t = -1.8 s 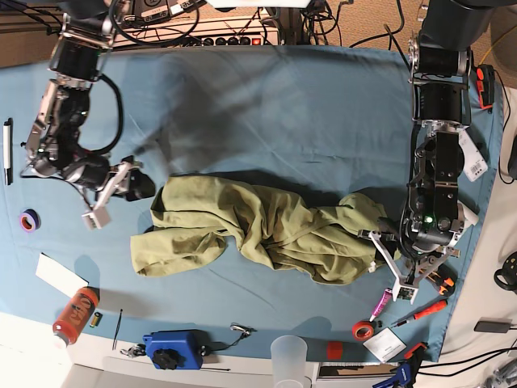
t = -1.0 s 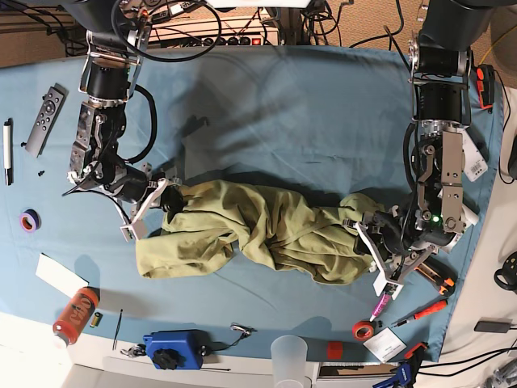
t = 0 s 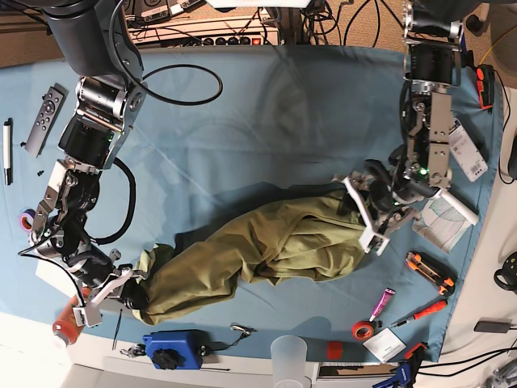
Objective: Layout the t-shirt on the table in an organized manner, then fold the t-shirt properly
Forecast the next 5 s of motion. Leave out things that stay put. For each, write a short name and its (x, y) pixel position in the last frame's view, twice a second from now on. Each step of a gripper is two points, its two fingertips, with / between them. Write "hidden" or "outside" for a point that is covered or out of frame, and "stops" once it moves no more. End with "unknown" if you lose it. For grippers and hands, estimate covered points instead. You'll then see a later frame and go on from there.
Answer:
olive green t-shirt: (255, 252) (258, 252) (246, 260) (260, 226) (254, 229) (250, 231) (249, 231) (251, 231) (254, 230) stops
robot's left gripper: (358, 226)/(339, 218) (338, 209)/(337, 209) (346, 234)/(344, 233) (367, 212)/(366, 212) (366, 253)/(365, 252) (375, 258)/(354, 251) (373, 208)/(352, 202) (358, 195)/(340, 191) (348, 186)/(347, 186) stops
robot's right gripper: (148, 298)/(147, 298) (151, 293)/(149, 293) (164, 299)/(162, 300) (142, 258)/(140, 258) (136, 261)/(135, 261) (136, 276)/(127, 274) (95, 254)/(84, 253) (106, 194)/(95, 194) (115, 190)/(104, 190) (152, 224)/(139, 229) (166, 221)/(152, 225)

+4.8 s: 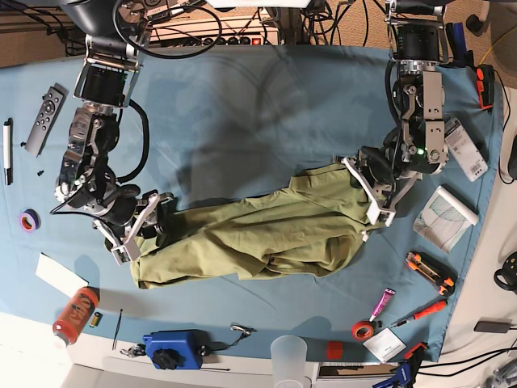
olive green t-shirt: (255, 230) (255, 230) (255, 230) (254, 230) (254, 230) (252, 228) (249, 227) (246, 225) (237, 220) (228, 214) (230, 212)
robot's left gripper: (355, 188)/(353, 188) (350, 188)/(349, 188) (350, 188)/(349, 188) (350, 188)/(349, 188) (348, 188)/(346, 188) (348, 188)/(346, 188) (348, 186)/(347, 186) (380, 192)/(379, 192) (430, 179)/(428, 179) (470, 176)/(468, 176) (473, 184)/(472, 183)
robot's right gripper: (170, 221)/(157, 226) (162, 224)/(155, 226) (146, 223)/(145, 224) (121, 198)/(119, 199) (128, 200)/(110, 205) (140, 225)/(121, 230) (117, 220)/(116, 221) (69, 258)/(68, 258) (34, 251)/(33, 251) (4, 270)/(3, 270) (15, 266)/(14, 266)

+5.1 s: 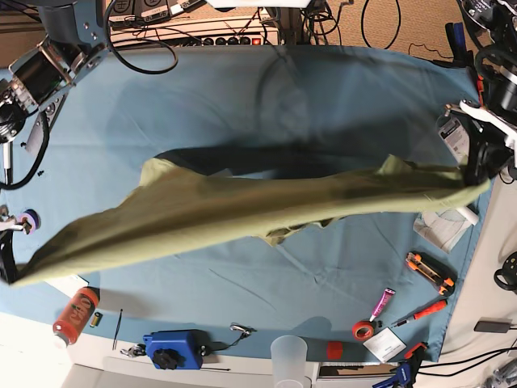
olive green t-shirt: (231, 212) (236, 240) (250, 265) (258, 258) (268, 207) (249, 216) (232, 235) (232, 239) stops
robot's left gripper: (478, 190)/(477, 190) (497, 207)/(495, 207) outside outside outside (452, 260)/(450, 260) (374, 314)/(373, 314) (365, 305)/(344, 302) (405, 288)/(391, 286) (477, 197)/(463, 196) (490, 169)/(476, 169)
robot's right gripper: (16, 276)/(15, 275) (1, 314)/(1, 314) (4, 373)/(3, 373) (18, 365)/(17, 366) (72, 297)/(71, 298) (56, 288)/(55, 288) (57, 293)/(56, 293) (63, 315)/(51, 310) (45, 270)/(33, 269) (79, 181)/(65, 184) (137, 165)/(122, 175)

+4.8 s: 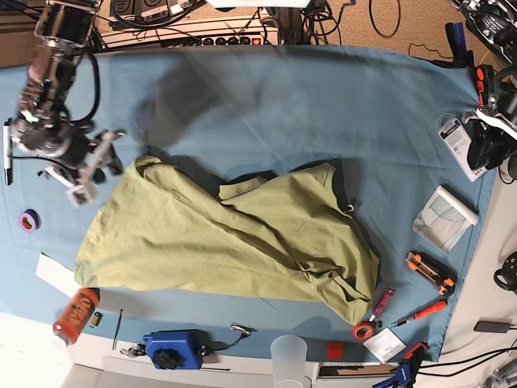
olive green t-shirt: (233, 239) (233, 239) (233, 239) (233, 239) (233, 239) (233, 239) (238, 241) (246, 249) (247, 257) stops
robot's left gripper: (490, 170)/(476, 170) (490, 169)/(476, 169) (491, 170)/(477, 171) (488, 173)/(474, 173) (488, 172)/(474, 172) (488, 172)/(474, 172) (488, 172)/(474, 172) (488, 172)/(474, 172) (427, 176)/(412, 172) (378, 185)/(355, 177) (343, 190)/(323, 186)
robot's right gripper: (121, 163)/(106, 171) (143, 165)/(129, 174) (139, 210)/(138, 211) (114, 270)/(113, 270) (152, 193)/(139, 204) (154, 164)/(141, 173) (150, 197)/(149, 198) (126, 285)/(124, 286) (126, 343)/(125, 344) (116, 357)/(100, 360) (107, 348)/(91, 350)

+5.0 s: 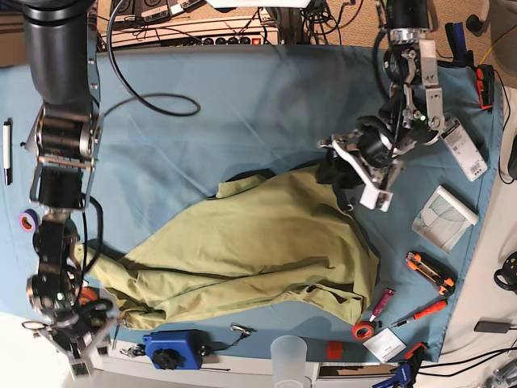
olive green t-shirt: (246, 255) (246, 254) (263, 242) (280, 230) (294, 220) stops
robot's left gripper: (343, 190)/(323, 186) (316, 175)/(314, 175) (329, 176)/(326, 175) (418, 181)/(415, 180) (425, 178)/(421, 177) (424, 175)/(421, 174) (421, 161)/(418, 160) stops
robot's right gripper: (107, 348)/(91, 350) (89, 306)/(73, 309) (125, 206)/(112, 213) (162, 189)/(150, 194) (152, 206)/(137, 209) (130, 220)/(126, 221) (111, 272)/(110, 272) (118, 258)/(103, 262) (129, 200)/(115, 205) (127, 218)/(127, 218) (110, 250)/(110, 250)

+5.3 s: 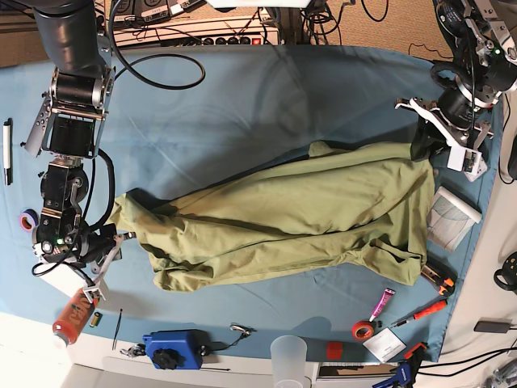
olive green t-shirt: (292, 217) (292, 217) (294, 217) (291, 216) (295, 207) (302, 196) (309, 186) (304, 188) (273, 221) stops
robot's left gripper: (420, 163)/(417, 162) (417, 164)/(414, 163) (417, 164)/(414, 163) (417, 163)/(414, 163) (373, 107)/(370, 105) (414, 107)/(411, 106) (457, 123)/(454, 122) (456, 123)/(454, 122) (461, 133)/(447, 127) stops
robot's right gripper: (119, 242)/(103, 246) (129, 233)/(113, 236) (147, 216)/(132, 218) (139, 254)/(138, 254) (113, 315)/(113, 315) (134, 261)/(121, 264) (184, 221)/(173, 224) (157, 268)/(156, 268) (138, 339)/(134, 339) (152, 307)/(140, 310) (105, 237)/(95, 240)

